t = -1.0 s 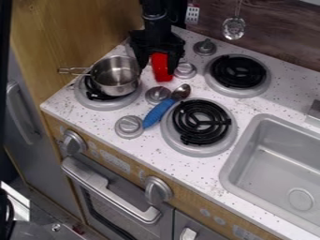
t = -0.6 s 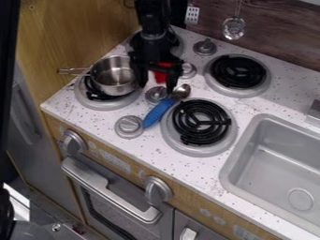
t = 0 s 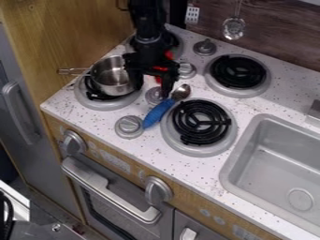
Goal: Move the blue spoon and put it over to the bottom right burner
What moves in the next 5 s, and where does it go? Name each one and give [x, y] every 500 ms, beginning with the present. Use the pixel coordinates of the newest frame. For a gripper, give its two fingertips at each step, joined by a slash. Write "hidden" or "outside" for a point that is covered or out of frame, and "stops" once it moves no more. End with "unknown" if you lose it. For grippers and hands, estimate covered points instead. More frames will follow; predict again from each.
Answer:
blue-handled spoon: [165, 106] [165, 106] [165, 106] [165, 106] [165, 106] [167, 104] [168, 102] [169, 101] [173, 101] [179, 102] [186, 109]
black robot gripper: [138, 90]/[165, 97] [129, 108]/[156, 115] [130, 110]/[156, 119] [130, 114]/[156, 125] [138, 119]/[165, 128] [150, 114]/[177, 119] [154, 113]/[179, 116] [156, 113]/[178, 115] [162, 113]/[181, 115] [170, 113]/[185, 116] [176, 119]/[193, 122]

